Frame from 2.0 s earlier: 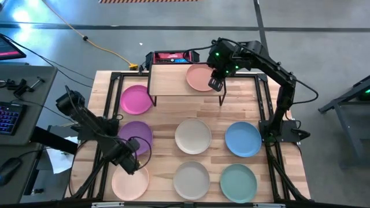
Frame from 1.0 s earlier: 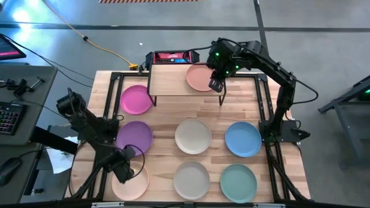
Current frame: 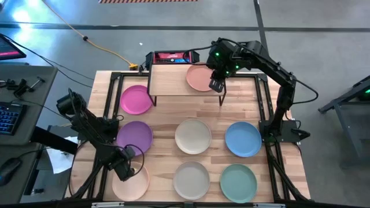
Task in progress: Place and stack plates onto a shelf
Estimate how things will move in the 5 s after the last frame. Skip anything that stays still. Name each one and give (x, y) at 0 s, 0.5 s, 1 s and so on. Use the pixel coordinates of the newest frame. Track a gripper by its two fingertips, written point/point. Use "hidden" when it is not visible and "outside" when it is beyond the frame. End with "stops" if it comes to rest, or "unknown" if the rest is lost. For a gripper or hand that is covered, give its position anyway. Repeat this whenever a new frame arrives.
light peach plate: (131, 181) (135, 179) (140, 177) (147, 170) (162, 138) (171, 108) (173, 85) (174, 76) (174, 74) stops
robot's left gripper: (121, 165)/(123, 167) (122, 166)/(122, 167) (125, 168)/(125, 168) (133, 162)/(133, 162) (151, 132)/(151, 132) (155, 104)/(155, 104) (155, 80)/(155, 80) (159, 69)/(159, 69) (160, 66)/(160, 66) (162, 66)/(162, 66) (163, 65)/(163, 65)
robot's right gripper: (211, 78)/(212, 76) (211, 78)/(212, 76) (211, 78)/(212, 76) (211, 78)/(212, 76) (211, 75)/(212, 73) (208, 71)/(210, 67) (197, 63)/(199, 58) (191, 63)/(194, 59) (189, 65)/(192, 61) (187, 66)/(191, 62) (190, 64)/(190, 64)

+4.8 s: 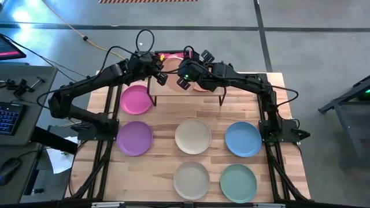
light peach plate: (175, 73) (176, 72) (181, 70) (186, 67) (194, 63) (202, 61) (204, 68) (205, 72) stops
robot's left gripper: (163, 65)/(163, 65) (163, 65)/(163, 65) (165, 67)/(166, 68) (159, 62)/(161, 64) (147, 64)/(149, 67) (145, 66)/(147, 68) (145, 66)/(147, 68) (145, 65)/(147, 67) (147, 67)/(150, 69) stops
robot's right gripper: (188, 65)/(191, 62) (190, 63)/(190, 63) (191, 62)/(191, 62) (193, 62)/(193, 62) (209, 52)/(209, 52) (213, 48)/(213, 48) (213, 58)/(213, 58) (213, 63)/(213, 63) stops

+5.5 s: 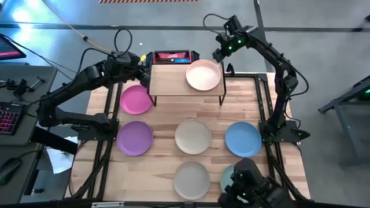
robot's left gripper: (147, 67)/(150, 69) (147, 85)/(149, 87) (152, 101)/(153, 103) (151, 110)/(152, 113) (154, 114)/(155, 117) (167, 129)/(168, 132) (176, 151)/(177, 154) (178, 161)/(179, 164) stops
robot's right gripper: (213, 58)/(215, 57) (220, 61)/(222, 60) (206, 87)/(208, 85) (204, 117)/(205, 114) (217, 129)/(218, 125) (226, 123)/(227, 120) (228, 120)/(229, 117) stops

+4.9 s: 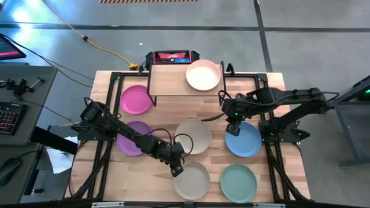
grey plate: (191, 180) (192, 181) (192, 181) (193, 181) (190, 180) (190, 163) (192, 129) (190, 101) (189, 78) (187, 77) (187, 75)
robot's left gripper: (180, 163)/(181, 165) (182, 165)/(183, 168) (181, 164)/(183, 167) (182, 166)/(184, 169) (182, 167)/(182, 167) (181, 151)/(181, 151) (180, 109)/(180, 109) (176, 80)/(176, 80) (173, 67)/(173, 67) stops
robot's right gripper: (226, 120)/(227, 116) (226, 120)/(227, 116) (226, 120)/(227, 116) (226, 120)/(227, 116) (226, 120)/(227, 117) (225, 119)/(226, 116) (220, 99)/(222, 95) (214, 76)/(217, 72) (203, 67)/(206, 63) (198, 69)/(201, 65) (201, 65)/(201, 65)

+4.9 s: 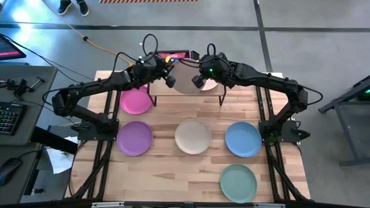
grey plate: (186, 76) (192, 69) (199, 63) (208, 62) (205, 70) (203, 73) (202, 74) stops
robot's left gripper: (174, 65)/(174, 65) (175, 65)/(177, 67) (170, 57)/(173, 60) (170, 58)/(172, 61) (168, 57)/(171, 59) (168, 57)/(171, 59) (168, 57)/(171, 59) (168, 57)/(170, 59) (173, 68)/(175, 71) (175, 86)/(176, 89) (173, 93)/(174, 96)
robot's right gripper: (200, 65)/(201, 65) (203, 62)/(203, 62) (214, 51)/(214, 51) (222, 54)/(222, 54) (218, 62)/(218, 62) (216, 64)/(216, 64) (215, 66)/(215, 66) (213, 66)/(215, 65) (215, 66)/(217, 64) (221, 90)/(223, 87) (227, 125)/(228, 121)

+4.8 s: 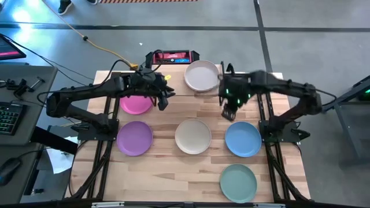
teal green plate: (239, 183) (239, 183) (239, 183) (239, 183) (239, 183) (237, 182) (230, 171) (216, 138) (207, 92) (205, 66) (202, 70)
robot's left gripper: (174, 90)/(175, 93) (170, 100)/(171, 102) (169, 106)/(170, 109) (169, 108)/(170, 111) (169, 108)/(170, 111) (168, 109)/(169, 111) (167, 107)/(169, 109) (166, 97)/(167, 100) (162, 87)/(164, 90) (161, 84)/(162, 87) (160, 84)/(162, 87)
robot's right gripper: (225, 111)/(226, 108) (230, 142)/(230, 138) (231, 161)/(230, 157) (232, 166)/(231, 162) (232, 167)/(231, 163) (234, 166)/(234, 166) (233, 154)/(233, 154) (226, 128)/(226, 128) (225, 84)/(225, 84) (220, 61)/(220, 61) (218, 65)/(218, 65)

